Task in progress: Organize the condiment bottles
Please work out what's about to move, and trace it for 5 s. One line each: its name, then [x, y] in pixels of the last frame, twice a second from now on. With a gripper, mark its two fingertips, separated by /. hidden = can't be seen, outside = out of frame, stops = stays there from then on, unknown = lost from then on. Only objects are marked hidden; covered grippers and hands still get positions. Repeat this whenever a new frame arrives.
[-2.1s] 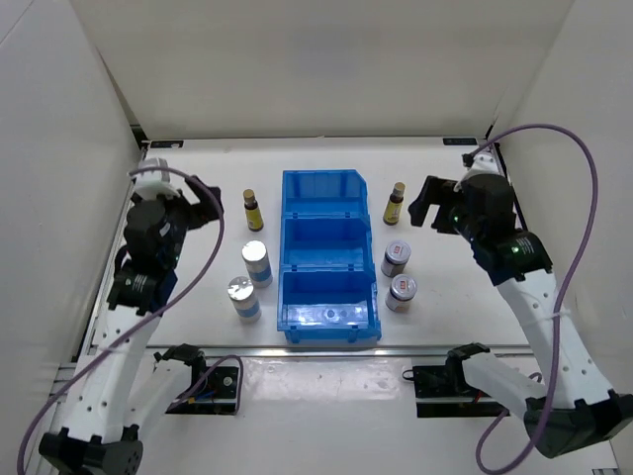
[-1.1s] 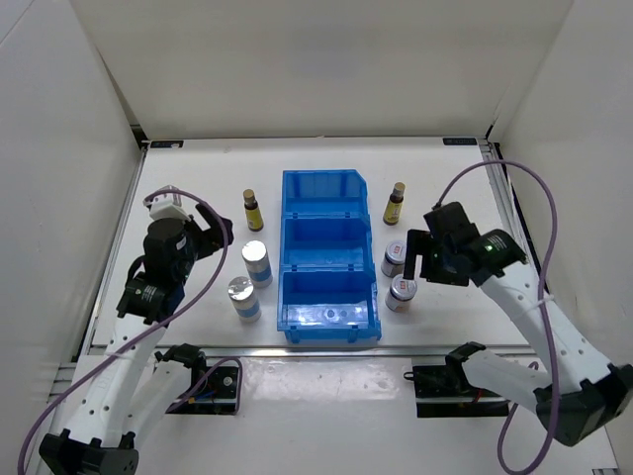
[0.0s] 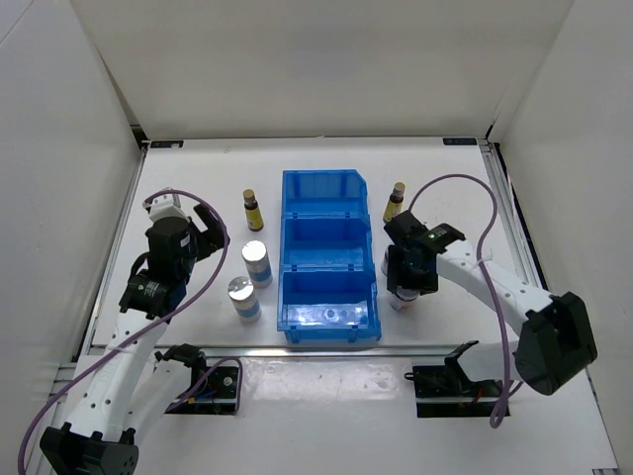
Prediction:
short spice jar with red-marked lid: [404, 292] [369, 279] [354, 294] [349, 299] stops
short spice jar with red-marked lid: [396, 258] hidden hidden hidden [396, 258] [397, 255] [401, 245] [405, 239] [405, 239] [405, 243] [405, 247]
robot's right gripper: [394, 290]/[419, 291] [366, 273]/[392, 268] [343, 299]/[367, 291] [337, 294]/[372, 284] [389, 249]/[427, 249] [382, 253]/[414, 253] [398, 248]/[411, 247] [385, 226]/[420, 225] [391, 239]/[423, 242] [394, 239]/[416, 242] [394, 244]/[418, 243]

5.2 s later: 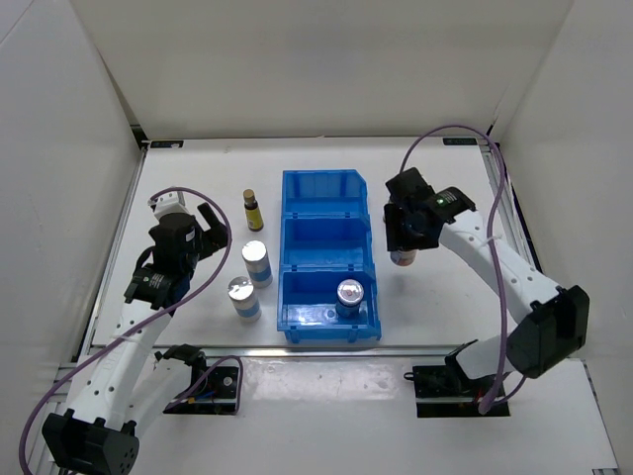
short spice jar with red-marked lid: [405, 248] [370, 267] [332, 288] [307, 302] stops
silver-capped shaker with blue label: [257, 263] [257, 263] [257, 263] [257, 263] [257, 263] [257, 263] [257, 263] [257, 263] [257, 263] [254, 262] [275, 231]
robot's left gripper: [192, 240]/[223, 227] [192, 241]/[224, 227] [193, 241]/[224, 227] [193, 241]/[224, 227] [193, 241]/[224, 227] [193, 242]/[226, 230] [231, 240]/[260, 239] [244, 248]/[266, 248] [244, 250]/[271, 250] [246, 253]/[268, 255] [249, 213]/[274, 215]
robot's right gripper: [394, 248]/[418, 246] [346, 256]/[369, 246] [305, 294]/[325, 279] [299, 309]/[318, 296] [292, 302]/[322, 284] [265, 256]/[300, 236] [304, 262]/[339, 241] [404, 238]/[450, 227] [443, 234]/[488, 234] [438, 242]/[483, 241] [451, 253]/[496, 256]

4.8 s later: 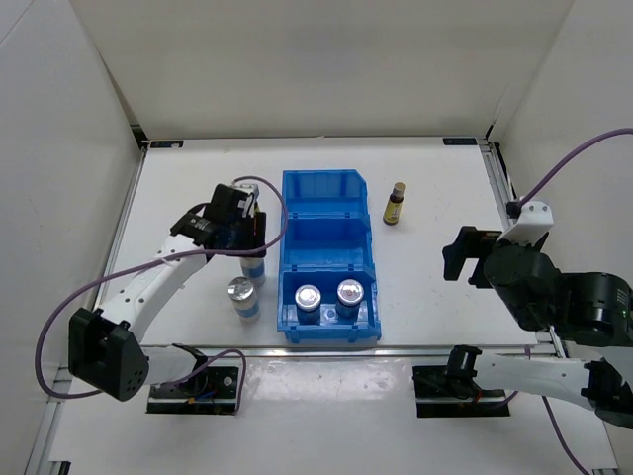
silver-capped shaker with blue label: [252, 261] [306, 190] [355, 221] [350, 236] stops
silver-capped shaker with blue label: [244, 299] [244, 299] [244, 299] [244, 299] [244, 299] [244, 299] [244, 299] [249, 272] [271, 209] [303, 231] [307, 237]
robot's left gripper: [241, 250]/[265, 251] [281, 178]/[307, 181] [346, 208]/[369, 214] [342, 224]/[364, 230] [333, 209]/[365, 218] [228, 248]/[263, 247] [226, 291]/[261, 285] [231, 277]/[257, 275] [260, 193]/[288, 194] [291, 221]/[315, 224] [293, 225]/[325, 229]
robot's right gripper: [445, 248]/[490, 249] [466, 254]/[509, 260] [483, 259]/[523, 265] [484, 259]/[524, 265] [484, 259]/[524, 265] [482, 258]/[522, 265] [471, 257]/[514, 262] stops

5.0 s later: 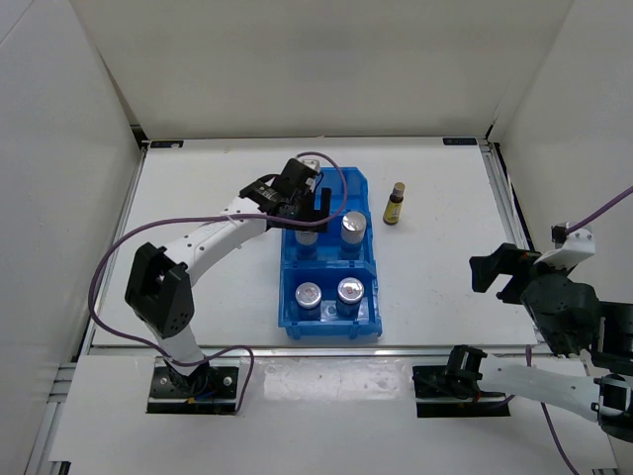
small yellow-labelled bottle: [394, 204] [394, 204] [394, 204] [394, 204] [394, 204] [394, 204] [383, 184] [357, 170] [345, 186] [345, 194] [345, 195]
robot's left gripper: [293, 225]/[325, 228] [234, 204]/[272, 211] [201, 253]/[239, 256] [202, 249]/[239, 251] [203, 249]/[240, 252] [203, 249]/[240, 252] [203, 249]/[240, 252] [203, 249]/[240, 252] [203, 249]/[240, 252] [203, 249]/[240, 252] [209, 238]/[244, 231]
robot's right gripper: [473, 257]/[515, 262] [419, 246]/[464, 245] [395, 213]/[432, 214] [382, 206]/[415, 206] [389, 189]/[413, 190] [395, 189]/[405, 190] [394, 172]/[404, 172] [355, 152]/[366, 151] [341, 181]/[351, 179] [340, 163]/[374, 158] [432, 224]/[477, 223]

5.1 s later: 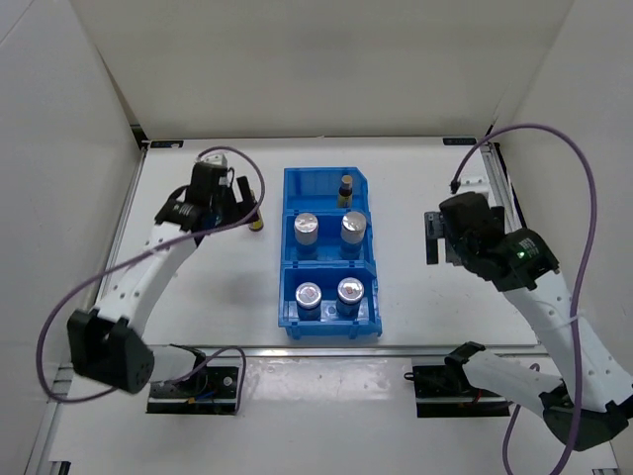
small yellow-labelled bottle: [252, 211] [252, 211] [251, 210] [250, 210] hidden hidden [311, 198] stops
robot's left gripper: [222, 223]/[255, 215] [233, 203]/[262, 198] [239, 196]/[252, 194] [244, 193]/[256, 193] [277, 157]/[290, 157] [301, 171]/[312, 172] [299, 179]/[316, 179] [286, 160]/[319, 163] [188, 216]/[228, 213] [185, 235]/[224, 234] [173, 243]/[210, 235]
robot's right gripper: [437, 248]/[481, 245] [447, 266]/[491, 265] [443, 266]/[487, 264] [440, 264]/[483, 262] [439, 266]/[482, 263] [439, 266]/[482, 264] [436, 268]/[479, 264] [433, 268]/[476, 264] [433, 270]/[475, 265] [446, 271]/[489, 271] [448, 273]/[491, 274]

